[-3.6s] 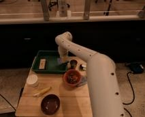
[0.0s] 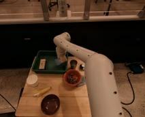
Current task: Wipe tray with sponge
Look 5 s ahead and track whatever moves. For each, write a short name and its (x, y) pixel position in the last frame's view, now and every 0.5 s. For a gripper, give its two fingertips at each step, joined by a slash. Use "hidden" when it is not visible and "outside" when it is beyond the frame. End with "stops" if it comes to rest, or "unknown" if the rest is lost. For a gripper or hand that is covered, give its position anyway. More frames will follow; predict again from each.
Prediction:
blue sponge: (58, 62) (55, 63) (54, 65) (55, 66) (56, 64) (54, 62) (54, 63) (55, 64) (56, 64) (55, 66) (53, 67)
robot's right gripper: (60, 60)/(60, 60) (57, 61)/(56, 61) (56, 64)/(55, 63) (57, 64)/(56, 64) (57, 63)/(57, 62) (57, 60)/(56, 60) (52, 64)/(52, 63) (55, 67)/(54, 66) (58, 63)/(57, 62) (55, 62)/(54, 61) (52, 66)/(51, 66)

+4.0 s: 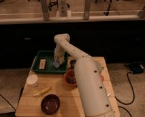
blue sponge: (56, 64) (55, 66) (53, 67) (56, 69) (57, 66) (55, 64) (56, 65) (58, 66) (60, 65) (56, 63) (52, 65)
robot's right gripper: (58, 63)/(57, 62) (55, 62)/(54, 61) (52, 66)/(51, 66) (56, 68)/(56, 68) (59, 64)/(58, 64) (54, 63)/(53, 63) (50, 66)/(50, 66) (56, 66)/(55, 66) (61, 64)/(61, 63) (57, 63)/(57, 62) (53, 64)/(52, 63)

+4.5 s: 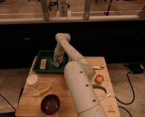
blue sponge: (56, 63) (52, 65) stops
robot's right gripper: (57, 63)/(57, 62) (53, 64)/(52, 63) stops

